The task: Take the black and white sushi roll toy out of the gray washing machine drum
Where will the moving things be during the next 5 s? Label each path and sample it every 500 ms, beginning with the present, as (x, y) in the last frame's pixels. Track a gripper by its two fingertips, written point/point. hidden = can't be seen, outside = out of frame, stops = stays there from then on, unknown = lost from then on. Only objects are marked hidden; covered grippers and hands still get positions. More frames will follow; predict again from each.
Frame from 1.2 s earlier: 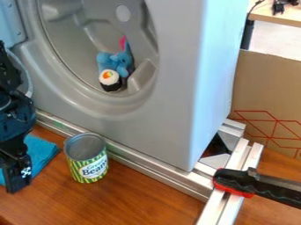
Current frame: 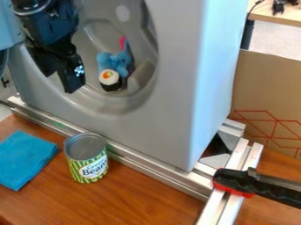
black and white sushi roll toy: (111, 80) (111, 80) (111, 80) (111, 80) (111, 80) hidden (82, 104) hidden hidden hidden hidden
black robot gripper: (70, 92)/(47, 76) (86, 90)/(64, 77) (102, 92)/(81, 80) (112, 96)/(91, 85) (115, 98)/(97, 89) (111, 98)/(98, 93) (85, 118)/(69, 112) (49, 163)/(32, 154) (25, 196)/(10, 185) (27, 210)/(15, 200) (33, 212)/(21, 202)

